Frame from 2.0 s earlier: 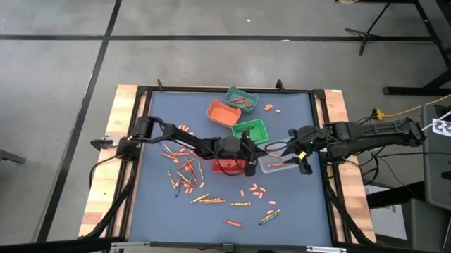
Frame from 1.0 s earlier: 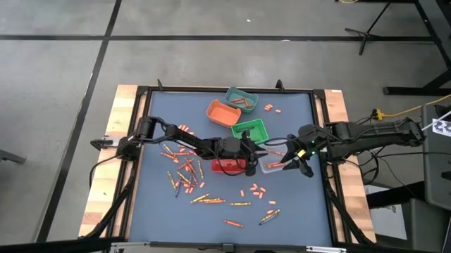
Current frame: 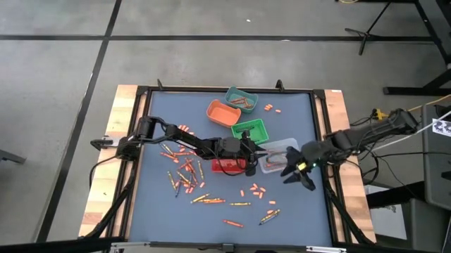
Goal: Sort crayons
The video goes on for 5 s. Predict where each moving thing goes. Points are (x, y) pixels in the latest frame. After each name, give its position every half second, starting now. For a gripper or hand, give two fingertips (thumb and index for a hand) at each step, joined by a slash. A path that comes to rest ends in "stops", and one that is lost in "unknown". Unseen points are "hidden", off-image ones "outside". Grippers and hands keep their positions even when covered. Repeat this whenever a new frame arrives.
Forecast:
yellow crayon: (271, 215) (271, 215) (271, 215) (271, 215) (271, 215) hidden hidden hidden hidden (236, 158) (233, 157)
robot's left gripper: (267, 151)/(268, 154) (267, 151)/(267, 154) (267, 151)/(267, 154) (267, 151)/(267, 154) (267, 151)/(267, 154) (267, 151)/(267, 154) (266, 146)/(267, 150) (254, 142)/(254, 146) (239, 146)/(238, 150) (231, 158)/(231, 162) (228, 170)/(227, 174)
robot's right gripper: (284, 183)/(282, 177) (286, 206)/(283, 199) (282, 212)/(280, 206) (279, 214)/(276, 207) (277, 212)/(275, 206) (276, 208)/(275, 207) (275, 207)/(274, 206) (268, 197)/(268, 196) (257, 176)/(256, 175) (243, 158)/(243, 157) (237, 156)/(236, 154)

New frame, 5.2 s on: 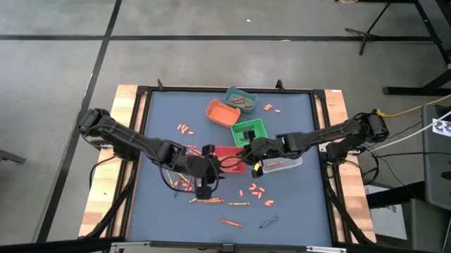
yellow crayon: (208, 200) (208, 200) (208, 200) (208, 200) (208, 200) hidden hidden hidden hidden hidden (204, 188)
robot's left gripper: (225, 174)/(224, 178) (222, 184)/(221, 187) (223, 189)/(223, 192) (224, 191)/(224, 195) (223, 198)/(223, 201) (222, 199)/(222, 202) (221, 201)/(221, 204) (222, 198)/(222, 200) (223, 197)/(223, 197) (230, 187)/(231, 187) (238, 160)/(238, 160)
robot's right gripper: (236, 156)/(236, 155) (237, 156)/(236, 155) (237, 160)/(236, 154) (238, 160)/(237, 154) (238, 160)/(237, 154) (238, 160)/(237, 154) (238, 160)/(237, 154) (242, 160)/(240, 154) (264, 154)/(263, 147) (276, 151)/(276, 145) (276, 154)/(276, 148)

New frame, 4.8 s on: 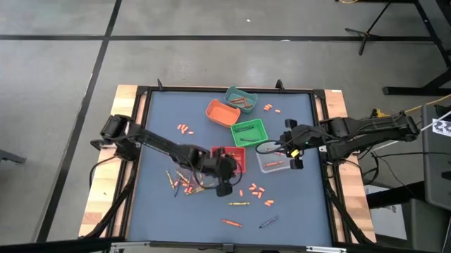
blue crayon: (268, 222) (268, 222) (268, 222) (268, 222) (268, 222) (268, 222) (268, 222) (269, 221) (269, 220) (266, 214) (262, 199)
robot's left gripper: (235, 174)/(235, 174) (237, 138)/(237, 139) (231, 113)/(231, 113) (227, 105)/(227, 105) (227, 106)/(228, 108) (227, 106)/(228, 108) (228, 106)/(228, 108) (227, 106)/(228, 108) (227, 106)/(228, 108) (231, 112)/(231, 115) (236, 130)/(236, 133)
robot's right gripper: (276, 151)/(275, 145) (277, 157)/(276, 150) (275, 164)/(275, 158) (273, 180)/(272, 174) (278, 205)/(277, 199) (276, 219)/(274, 213) (276, 224)/(274, 218) (274, 221)/(272, 215) (273, 218)/(273, 217) (271, 217)/(271, 216) (267, 196)/(267, 195)

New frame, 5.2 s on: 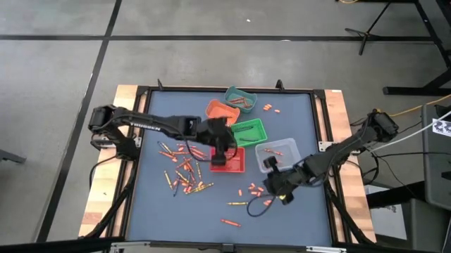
blue crayon: (261, 192) (258, 175) (255, 156) (249, 137) (247, 131) stops
robot's left gripper: (236, 144)/(236, 147) (232, 173)/(231, 176) (228, 185)/(228, 188) (231, 183)/(230, 186) (233, 185)/(233, 188) (235, 202)/(234, 208) (229, 213)/(228, 219) (228, 217)/(227, 223) (227, 219)/(226, 225) (227, 218)/(227, 220) (229, 215)/(229, 216)
robot's right gripper: (264, 184)/(263, 183) (261, 165)/(261, 163) (268, 152)/(267, 150) (260, 132)/(259, 131) (259, 131)/(259, 130) (258, 131)/(258, 130) (259, 134)/(257, 127) (259, 134)/(257, 126) (259, 134)/(257, 126) (268, 138)/(267, 130) (272, 140)/(271, 132)

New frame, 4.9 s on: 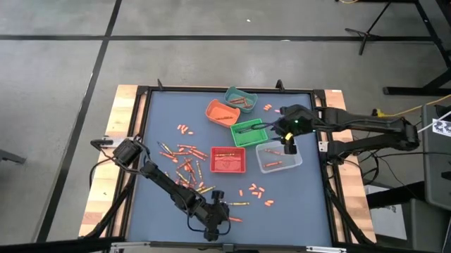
red-orange crayon: (232, 219) (242, 198) (245, 146) (241, 106) (239, 90) (240, 89) (241, 91) (242, 92) (241, 95) (240, 98) (238, 100)
human hand: outside outside outside (205, 250)/(204, 245) (208, 246)/(207, 240) (211, 243)/(210, 236) (210, 242)/(210, 235) (210, 242)/(209, 235) outside outside outside
robot's left gripper: (228, 217)/(228, 217) (239, 198)/(239, 198) (249, 147)/(249, 148) (238, 102)/(238, 103) (236, 89)/(236, 89) (239, 94)/(239, 95) (239, 94)/(239, 95) (239, 94)/(239, 95) (238, 93)/(240, 96) (247, 102)/(248, 106) (250, 144)/(250, 148)
robot's right gripper: (272, 139)/(271, 131) (271, 141)/(270, 132) (271, 140)/(270, 132) (270, 140)/(269, 132) (264, 144)/(263, 136) (262, 146)/(261, 139) (257, 149)/(256, 142) (252, 158)/(250, 151) (253, 176)/(250, 168) (257, 189)/(254, 181) (259, 191)/(256, 183)

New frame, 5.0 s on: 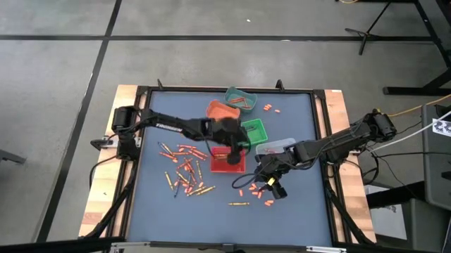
yellow crayon: (239, 204) (239, 204) (239, 204) (239, 205) (239, 206) (243, 200) (246, 177) (247, 145) (230, 157) (227, 163) (225, 167)
robot's left gripper: (250, 144)/(250, 148) (241, 182)/(240, 187) (237, 200)/(236, 205) (235, 203)/(234, 208) (234, 204)/(234, 206) (236, 199)/(236, 200) (239, 178)/(239, 178) (241, 147)/(241, 147) (227, 157)/(227, 158) (223, 158)/(224, 162) (204, 147)/(205, 151)
robot's right gripper: (259, 191)/(256, 183) (258, 182)/(256, 174) (257, 179)/(255, 170) (257, 179)/(255, 170) (260, 178)/(258, 169) (271, 172)/(269, 163) (275, 169)/(272, 160) stops

